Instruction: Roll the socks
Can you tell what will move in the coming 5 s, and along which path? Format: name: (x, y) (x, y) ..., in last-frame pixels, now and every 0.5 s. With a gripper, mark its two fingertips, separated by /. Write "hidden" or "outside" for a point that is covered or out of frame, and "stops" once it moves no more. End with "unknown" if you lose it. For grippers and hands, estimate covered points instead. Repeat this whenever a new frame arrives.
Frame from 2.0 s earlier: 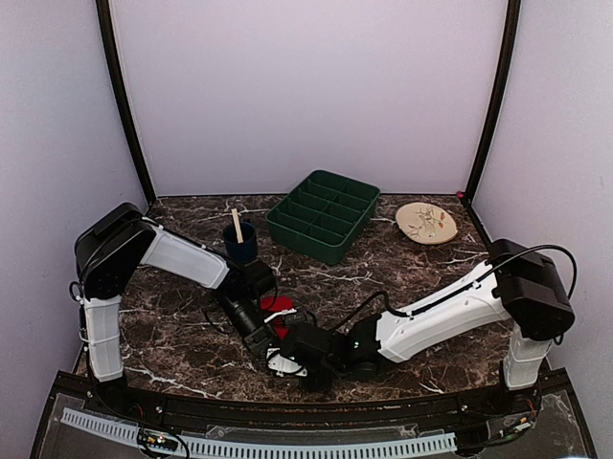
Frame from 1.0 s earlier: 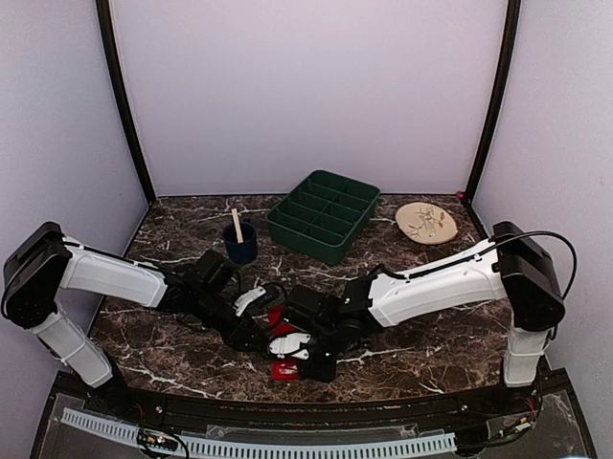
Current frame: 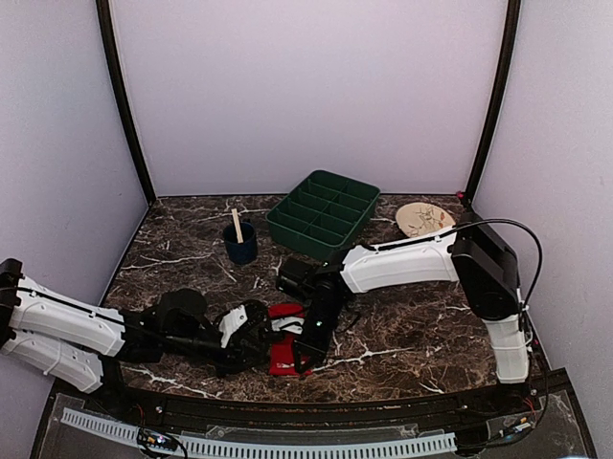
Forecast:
red sock: (287, 340) (287, 342) (287, 343) (287, 343) (286, 343) (286, 344) (285, 344) (283, 344) (278, 342) (270, 340) (265, 340)
robot's left gripper: (266, 350)/(270, 360) (280, 360)/(283, 377) (285, 362)/(286, 379) (285, 365)/(286, 381) (285, 367)/(286, 375) (289, 373)/(289, 376) (288, 375)/(288, 378) (290, 371)/(291, 373) (285, 371)/(286, 373) (272, 363)/(273, 365) (271, 369)/(272, 370)
robot's right gripper: (299, 371)/(299, 371) (297, 372)/(297, 371) (295, 373)/(296, 373) (297, 373)/(297, 373) (297, 372)/(297, 372) (299, 372)/(299, 371) (295, 373)/(300, 366) (295, 364)/(301, 355) (300, 354)/(307, 346) (302, 352)/(309, 343) (306, 346)/(314, 333)

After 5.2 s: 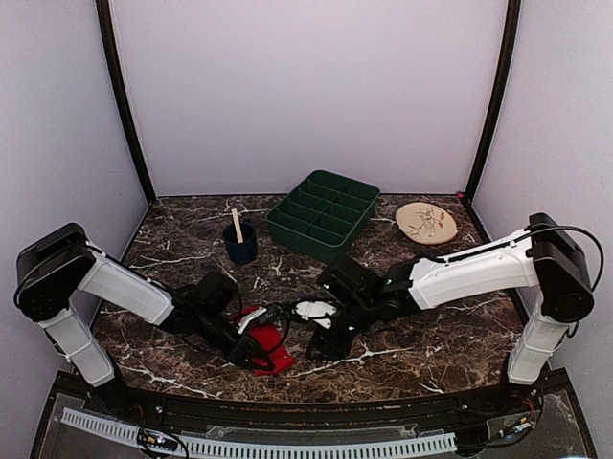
robot's left gripper: (271, 367)/(272, 367) (267, 367)/(267, 367) (264, 366)/(265, 366) (263, 364)/(263, 364) (263, 366)/(264, 366) (261, 367)/(262, 367) (260, 367)/(260, 367) (258, 364)/(259, 364) (254, 347)/(258, 346) (246, 325)/(252, 326) (233, 314)/(240, 316)
robot's right gripper: (307, 357)/(314, 341) (295, 364)/(301, 344) (277, 374)/(280, 353) (276, 378)/(277, 358) (278, 378)/(278, 359) (276, 376)/(275, 362) (271, 371)/(270, 359) (271, 365)/(271, 363) (270, 361)/(270, 360) (272, 360)/(273, 359) (278, 367)/(279, 366)

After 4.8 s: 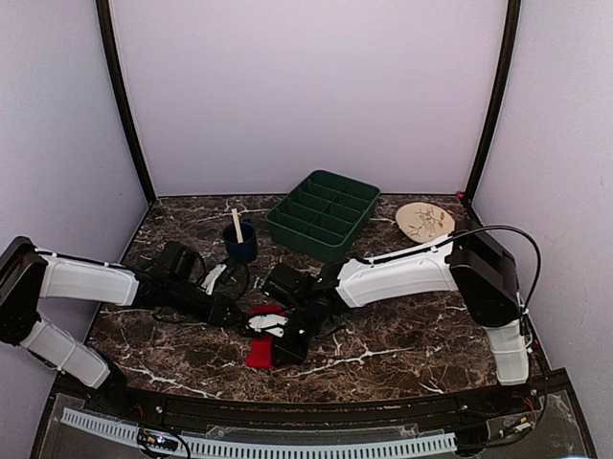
red sock: (265, 338) (274, 344) (278, 346) (282, 347) stops
robot's left gripper: (238, 317)/(245, 319) (232, 310)/(237, 313) (253, 336)/(257, 342) (270, 354)/(271, 365) (275, 359)/(276, 372) (277, 359)/(278, 372) (281, 363)/(282, 369) (284, 369)/(285, 372) (284, 371)/(284, 374) (282, 365)/(282, 367) (278, 366)/(279, 367)
robot's right gripper: (275, 364)/(276, 363) (285, 366)/(286, 365) (289, 364)/(289, 363) (291, 364)/(292, 364) (292, 365)/(293, 365) (293, 366)/(293, 365) (294, 366)/(295, 366) (296, 365)/(300, 363) (308, 352)/(314, 351) (323, 339)/(330, 334) (313, 356)/(320, 344)

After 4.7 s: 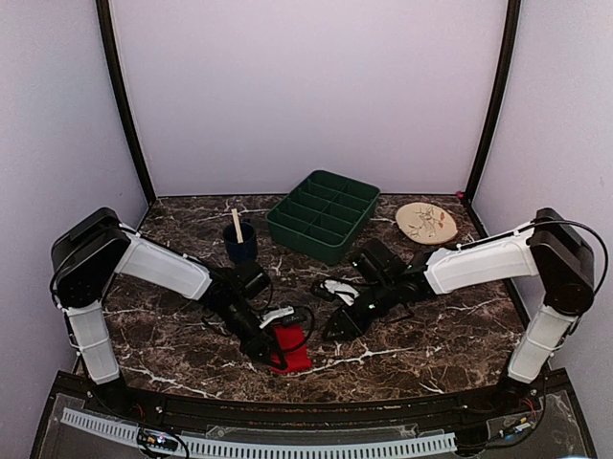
red sock: (290, 348) (284, 347) (280, 349) (277, 349) (275, 350) (275, 350) (274, 349) (275, 347) (276, 348) (276, 353) (285, 363)
robot's left gripper: (284, 366)/(284, 367) (278, 364)/(278, 365) (274, 367)/(274, 368) (272, 369)/(273, 369) (272, 369)/(272, 370) (272, 369)/(273, 370) (267, 361)/(270, 362) (257, 339)/(263, 343) (240, 315)/(247, 322) (250, 324)/(255, 334) (263, 340)/(267, 354)
robot's right gripper: (323, 338)/(330, 331) (308, 362)/(314, 347) (288, 370)/(292, 354) (286, 375)/(289, 358) (286, 376)/(287, 367) (286, 374)/(286, 372) (286, 373)/(286, 370) (286, 372)/(286, 370) (285, 369)/(286, 367) (285, 366)/(285, 365) (296, 379)/(297, 378)

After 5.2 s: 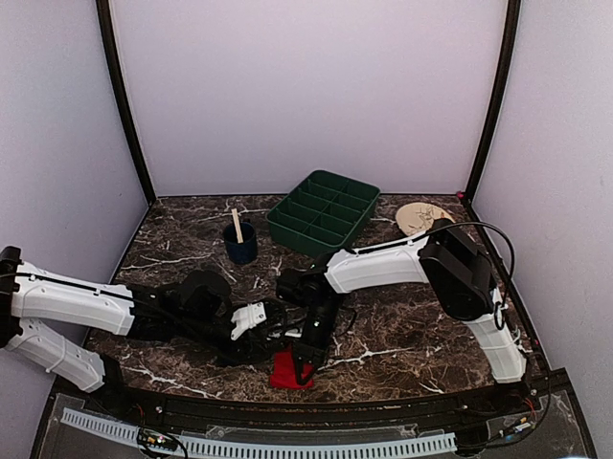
red sock: (290, 368) (287, 357) (283, 347) (281, 344) (283, 346) (286, 347) (290, 348) (294, 347) stops
robot's left gripper: (267, 344)/(270, 359) (266, 343)/(268, 359) (262, 325)/(267, 343) (268, 346)/(271, 362) (273, 351)/(275, 368) (276, 349)/(279, 366) (279, 350)/(281, 365) (284, 358)/(285, 363) (288, 357)/(288, 360) (289, 353)/(289, 355) (289, 350)/(289, 352)
robot's right gripper: (301, 382)/(301, 381) (299, 381)/(300, 381) (287, 362)/(288, 361) (287, 359)/(287, 358) (287, 359)/(288, 358) (290, 360)/(291, 360) (296, 361)/(297, 360) (300, 362)/(300, 361) (308, 355)/(312, 352) (327, 332)/(332, 330) (341, 325)/(346, 320)

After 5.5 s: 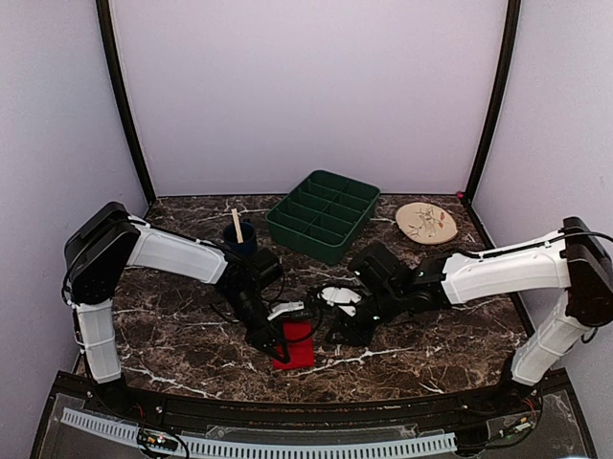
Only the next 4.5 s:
red sock: (295, 345) (295, 346) (291, 347) (289, 347) (288, 347) (286, 345) (286, 340) (287, 336) (288, 334) (291, 333)
robot's left gripper: (287, 359)/(287, 360) (287, 361)/(287, 362) (286, 361)/(286, 362) (285, 362)/(285, 363) (284, 362)/(283, 363) (280, 356)/(281, 359) (274, 347)/(276, 351) (268, 332)/(271, 336) (261, 311)/(266, 318) (266, 314)/(269, 325)
robot's right gripper: (327, 341)/(331, 331) (315, 358)/(319, 346) (305, 366)/(307, 352) (302, 368)/(303, 353) (302, 364)/(302, 360) (300, 360)/(300, 359) (299, 357)/(299, 355) (301, 352)/(301, 351) (301, 347)/(301, 346) (302, 345)/(303, 344)

